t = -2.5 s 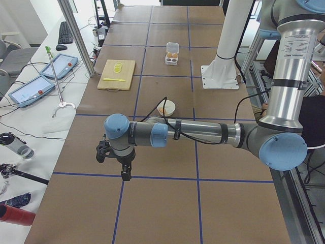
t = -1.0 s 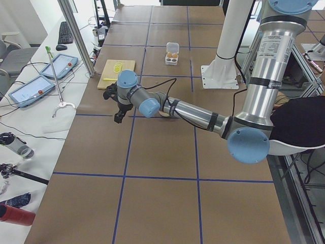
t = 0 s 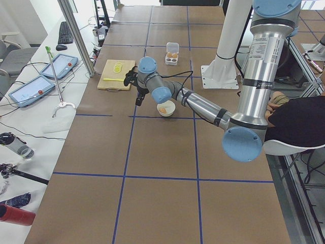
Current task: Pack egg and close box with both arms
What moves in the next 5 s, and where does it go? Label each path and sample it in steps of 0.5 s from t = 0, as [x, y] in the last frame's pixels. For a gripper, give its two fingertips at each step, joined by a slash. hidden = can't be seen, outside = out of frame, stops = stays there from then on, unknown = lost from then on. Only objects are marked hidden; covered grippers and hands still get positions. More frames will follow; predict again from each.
robot's left gripper: [140, 105]/[146, 93] [150, 103]/[156, 93] [156, 106]/[162, 97] [159, 109]/[164, 101] [161, 110]/[165, 103] [161, 111]/[166, 103] stops

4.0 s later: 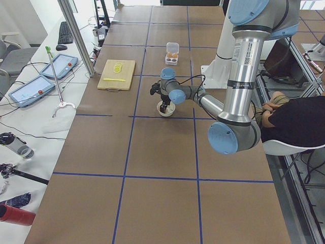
brown egg: [163, 110] [164, 109] [164, 109] [165, 109] [165, 108] [165, 108] [165, 107] [166, 106] [167, 105] [165, 93] [162, 78]
robot's left gripper: [164, 113]/[168, 106] [163, 112]/[167, 105] [163, 112]/[167, 105] [163, 113]/[167, 107] [164, 112]/[167, 107] [163, 111]/[166, 107] [163, 111]/[166, 106] [165, 111]/[168, 107] [166, 110]/[169, 105] [160, 100]/[163, 95] [156, 82]/[158, 78]

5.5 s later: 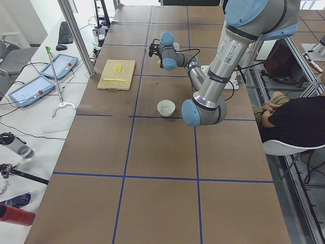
brown egg: [160, 63] [165, 58] [167, 56] [168, 56] [169, 56] [169, 57] [169, 58] hidden hidden [169, 58] [169, 58]
robot's left gripper: [161, 69]/[163, 64] [168, 62]/[169, 56] [171, 57]/[172, 52] [171, 57]/[172, 51] [171, 57]/[172, 52] [171, 59]/[173, 52] [171, 59]/[173, 51] [167, 58]/[170, 48] [161, 57]/[165, 46] [155, 61]/[159, 52] [145, 64]/[150, 54]
robot's right gripper: [160, 3]/[159, 0] [159, 3]/outside [159, 3]/outside [159, 3]/outside [159, 3]/outside [159, 3]/outside [159, 3]/outside [159, 3]/[158, 0] [158, 4]/[159, 1] [160, 13]/[161, 10] [164, 24]/[165, 21]

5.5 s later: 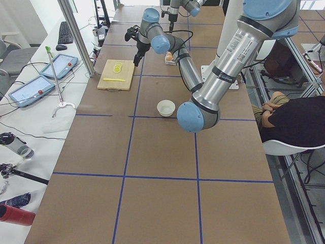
robot's left gripper: [137, 66]/[143, 57] [135, 65]/[141, 55] [135, 64]/[141, 55] [135, 64]/[141, 55] [133, 65]/[140, 56] [129, 80]/[136, 70] [115, 109]/[125, 99] [102, 136]/[116, 126] [102, 148]/[116, 137] [106, 163]/[119, 149] [118, 177]/[129, 161]
robot's right gripper: [170, 36]/[170, 34] [174, 46]/[174, 46] [173, 48]/[173, 48] [171, 51]/[171, 51] [172, 54]/[172, 54] [172, 54]/[172, 54] [165, 48]/[166, 46] [157, 38]/[157, 33] [154, 19]/[152, 14] [154, 7]/[152, 3] [159, 4]/[158, 0]

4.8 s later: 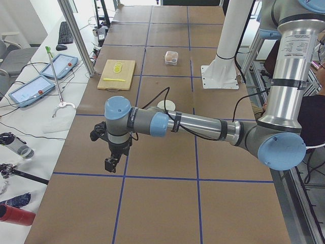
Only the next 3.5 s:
robot's left gripper: [112, 168]/[124, 153] [126, 187]/[135, 170] [132, 185]/[139, 167] [133, 177]/[139, 160] stops
robot's right gripper: [157, 6]/[156, 1] [161, 4]/[160, 0] [162, 4]/[162, 0] [164, 4]/[163, 0] [164, 4]/[163, 0] [163, 3]/outside stops

